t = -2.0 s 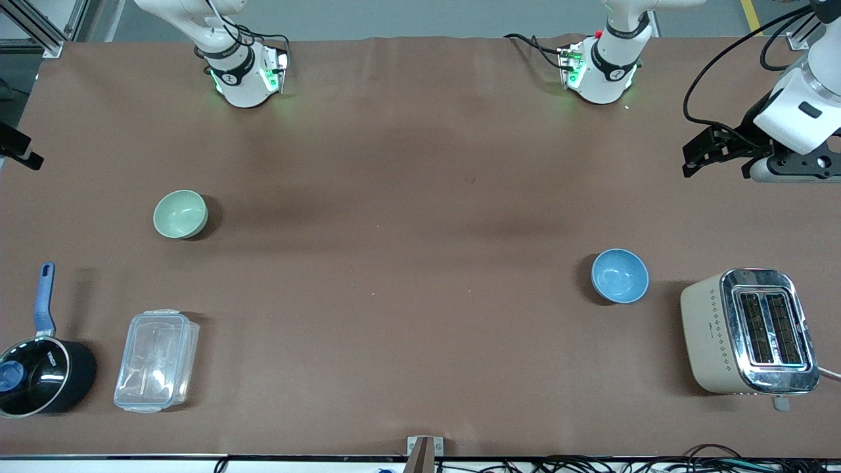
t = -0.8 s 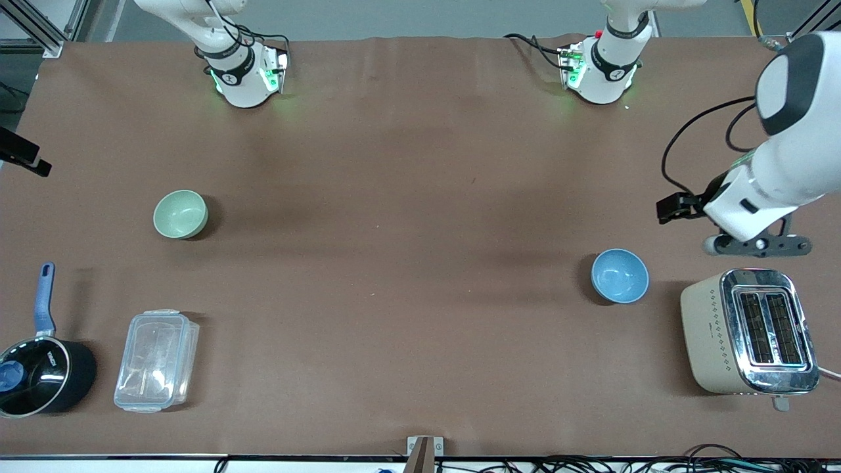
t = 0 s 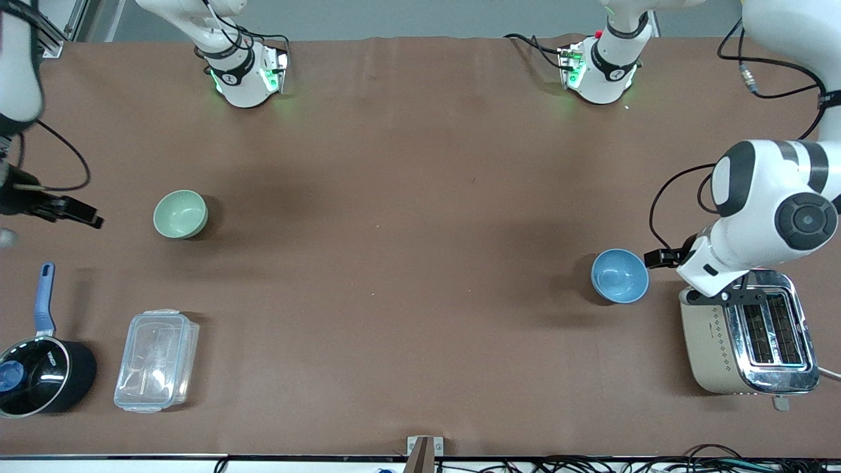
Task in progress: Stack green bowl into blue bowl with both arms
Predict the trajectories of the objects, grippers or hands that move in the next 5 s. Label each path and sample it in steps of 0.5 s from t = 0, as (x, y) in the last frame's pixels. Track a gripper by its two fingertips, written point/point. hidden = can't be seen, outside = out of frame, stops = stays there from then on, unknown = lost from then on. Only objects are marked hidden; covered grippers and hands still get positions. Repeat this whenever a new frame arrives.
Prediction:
green bowl: (180, 214) (180, 214) (180, 214) (181, 215) (183, 215) (187, 216) (181, 218) (162, 219) (204, 221) (245, 224) (298, 227)
blue bowl: (619, 276) (619, 276) (619, 276) (605, 280) (588, 284) (543, 279) (467, 259) (429, 249) (425, 250) stops
robot's left gripper: (651, 266)/(694, 265) (634, 290)/(672, 292) (636, 292)/(666, 294) (633, 290)/(649, 292) (626, 294)/(628, 294) (568, 289)/(571, 289) (489, 263)/(491, 263) (447, 251)/(449, 251) (429, 249)/(431, 249) (433, 267)/(453, 266) (540, 294)/(584, 289)
robot's right gripper: (58, 218)/(99, 224) (129, 213)/(161, 219) (142, 205)/(172, 208) (147, 203)/(174, 206) (158, 207)/(180, 208) (171, 209)/(174, 209) (167, 217)/(169, 217) (121, 213)/(123, 213) (126, 218)/(128, 219) (195, 222)/(197, 222) (287, 215)/(289, 216)

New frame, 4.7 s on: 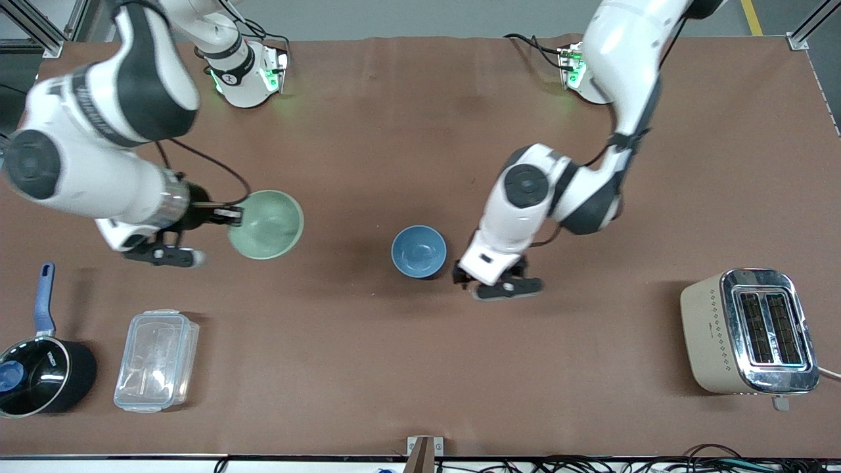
green bowl: (265, 225) (329, 229) (392, 233) (418, 236) (423, 239) (420, 244) stops
robot's left gripper: (465, 286)/(500, 282) (619, 280)/(669, 275) (684, 212)/(740, 208) (705, 166)/(762, 164) (694, 153)/(750, 153) (695, 154)/(751, 153) stops
robot's right gripper: (237, 220)/(239, 220) (321, 215)/(323, 215) (368, 226)/(370, 226) (390, 227)/(392, 228) (398, 231)/(400, 231) (396, 236)/(399, 237) (385, 238)/(402, 242) (311, 234)/(346, 242) (171, 236)/(215, 243) (49, 231)/(100, 234) outside/(25, 208)

